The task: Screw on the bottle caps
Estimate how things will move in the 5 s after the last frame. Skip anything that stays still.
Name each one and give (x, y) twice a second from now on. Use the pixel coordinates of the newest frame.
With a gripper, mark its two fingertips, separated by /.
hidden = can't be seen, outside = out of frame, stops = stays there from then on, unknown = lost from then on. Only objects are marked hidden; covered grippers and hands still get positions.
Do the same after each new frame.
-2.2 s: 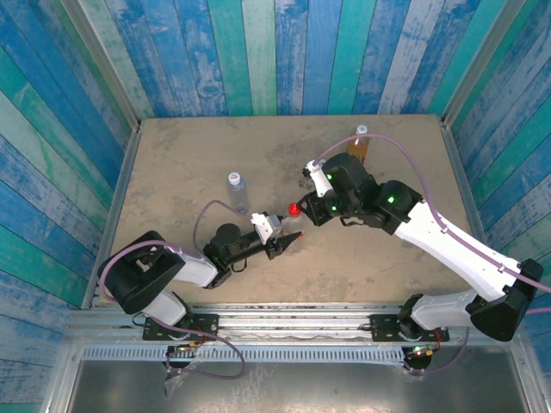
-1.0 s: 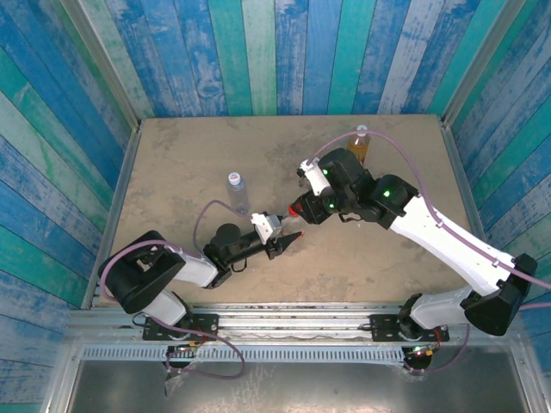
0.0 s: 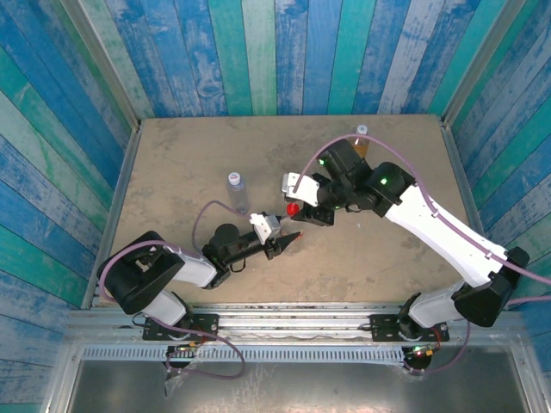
robot's right gripper: (293, 218)/(295, 200) (289, 216)/(291, 201) (290, 216)/(292, 203) (290, 214)/(291, 204) (289, 212)/(293, 203) (290, 212)/(297, 206) (289, 208)/(298, 204) (287, 214)/(306, 200) (306, 214)/(313, 193) (297, 217)/(297, 200) (297, 216)/(296, 206)

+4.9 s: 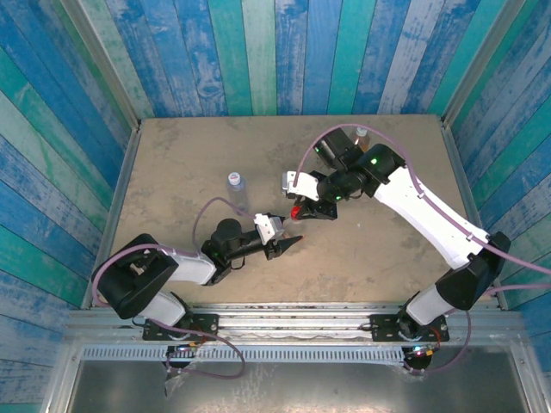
red bottle cap: (297, 213) (298, 212) (299, 212) hidden hidden hidden hidden (300, 223) (298, 230) stops
robot's left gripper: (294, 221)/(301, 238) (294, 221)/(301, 238) (296, 221)/(303, 237) (296, 219)/(303, 237) (290, 223)/(302, 248) (297, 218)/(305, 236) (299, 221)/(305, 236) (296, 229)/(300, 246) (293, 230)/(296, 249) stops
robot's right gripper: (297, 217)/(297, 206) (297, 216)/(297, 207) (297, 214)/(302, 207) (296, 211)/(304, 206) (294, 210)/(302, 205) (293, 212)/(300, 206) (287, 217)/(306, 200) (311, 236)/(312, 207) (302, 239)/(299, 218) (300, 239)/(297, 222) (299, 236)/(297, 226)

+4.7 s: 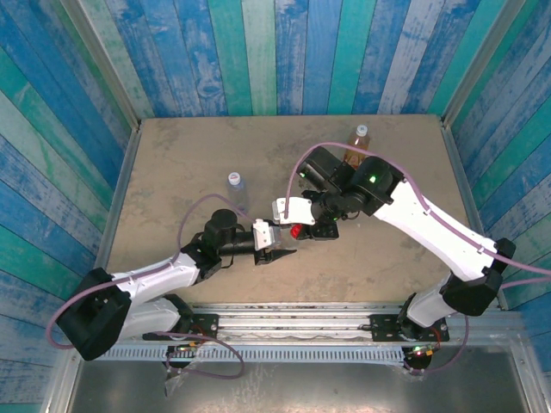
clear bottle with red label: (286, 238) (287, 235) (285, 224) (284, 213) (288, 222) (291, 231) (290, 232) (288, 230) (287, 215) (288, 219) (292, 237)
red bottle cap: (296, 231) (297, 227) (296, 214) (297, 203) (299, 214) (301, 223) (300, 225) (300, 225) hidden (300, 211) (302, 232)
robot's left gripper: (293, 232)/(295, 250) (291, 227)/(295, 245) (288, 215)/(294, 231) (283, 203)/(292, 218) (293, 215)/(299, 233) (295, 225)/(299, 244) (294, 226)/(298, 244) (294, 225)/(298, 242) (288, 203)/(296, 217) (293, 211)/(299, 228) (297, 232)/(299, 250)
robot's right gripper: (299, 238)/(296, 224) (298, 233)/(297, 223) (295, 220)/(299, 211) (292, 205)/(303, 200) (309, 236)/(314, 206) (301, 233)/(299, 217) (301, 234)/(299, 218) (300, 231)/(299, 221) (295, 207)/(303, 202) (302, 220)/(315, 200) (305, 243)/(302, 224)

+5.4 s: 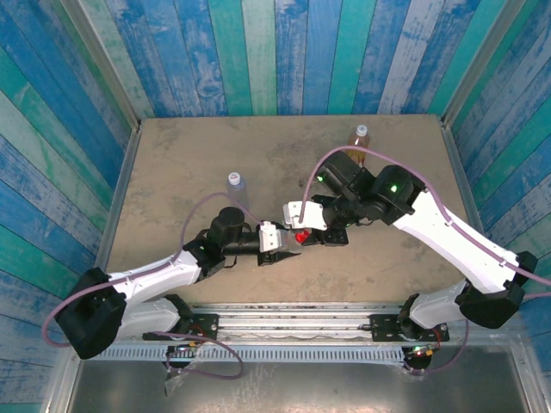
clear bottle with red label: (291, 241) (289, 228) (287, 216) (291, 219) (298, 234) (300, 236) (296, 218) (297, 213) (303, 226) (307, 238) (307, 235)
red bottle cap: (301, 235) (300, 221) (298, 207) hidden (301, 220) (302, 222) (301, 203) (301, 197) (304, 210) (308, 221) (310, 218)
robot's left gripper: (298, 235)/(299, 253) (297, 235)/(299, 253) (289, 208)/(296, 223) (291, 207)/(299, 222) (310, 229)/(310, 247) (311, 234)/(309, 252) (299, 203)/(306, 218) (290, 193)/(301, 207) (313, 224)/(314, 242) (317, 231)/(315, 249) (318, 233)/(315, 251)
robot's right gripper: (303, 244)/(300, 230) (302, 241)/(300, 231) (293, 212)/(300, 205) (288, 207)/(307, 193) (302, 230)/(304, 208) (297, 232)/(296, 220) (291, 201)/(296, 192) (291, 187)/(307, 180) (305, 213)/(315, 189) (302, 233)/(303, 215) (300, 231)/(301, 212)

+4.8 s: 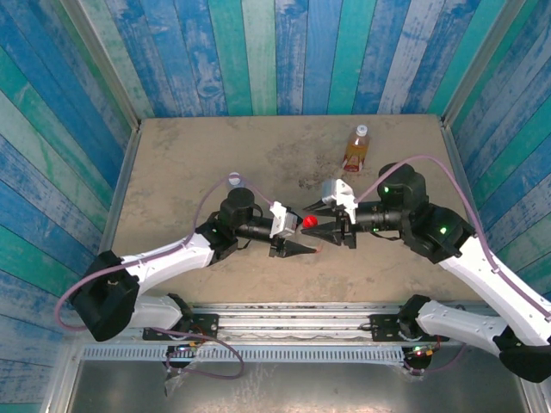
clear bottle with red label: (307, 238) (307, 229) (303, 215) (300, 201) (309, 231) (309, 236) (307, 227) (303, 217) (294, 207) (302, 215) (306, 219)
red bottle cap: (310, 222) (310, 212) (310, 206) (309, 184) (315, 215) (315, 219) (313, 212) (311, 205) hidden (305, 202) (306, 202)
robot's left gripper: (318, 233)/(315, 251) (317, 234)/(315, 252) (305, 200)/(313, 215) (299, 191)/(309, 203) (317, 226)/(318, 242) (318, 231)/(318, 247) (317, 229)/(317, 246) (305, 207)/(311, 222) (294, 196)/(303, 208) (307, 207)/(312, 222) (312, 212)/(315, 228)
robot's right gripper: (302, 230)/(303, 213) (299, 227)/(300, 216) (298, 191)/(305, 185) (301, 181)/(315, 173) (303, 218)/(307, 199) (303, 224)/(306, 207) (302, 221)/(304, 211) (297, 200)/(302, 192) (293, 182)/(303, 179) (312, 185)/(328, 169) (306, 205)/(316, 191)

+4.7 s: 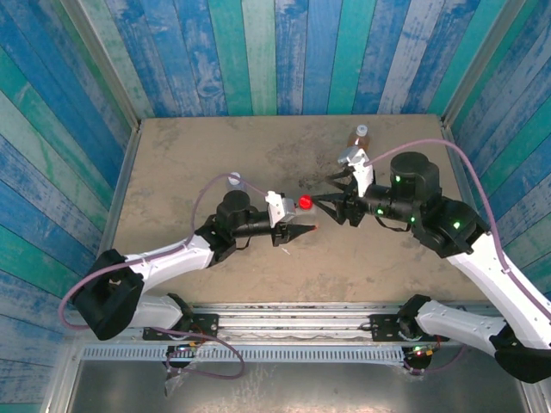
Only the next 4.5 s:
clear bottle with red label: (306, 219) (306, 219) (306, 220) (312, 215) (315, 208) (315, 202) (314, 197) stops
red bottle cap: (305, 202) (306, 201) (308, 201) (313, 196) (317, 188) (317, 181) (317, 175) stops
robot's left gripper: (310, 212)/(313, 227) (312, 213)/(315, 228) (311, 216)/(314, 231) (309, 204)/(316, 235) (269, 195)/(288, 224) (245, 195)/(270, 217) (205, 186)/(236, 194) (172, 200)/(201, 197) (171, 188)/(200, 185) (172, 187)/(200, 184)
robot's right gripper: (312, 197)/(326, 180) (304, 207)/(312, 194) (304, 207)/(309, 199) (306, 203)/(312, 195) (319, 180)/(326, 175) (312, 175)/(325, 168) (321, 166)/(350, 151) (373, 186)/(407, 182) (377, 191)/(408, 191) (374, 185)/(404, 184)

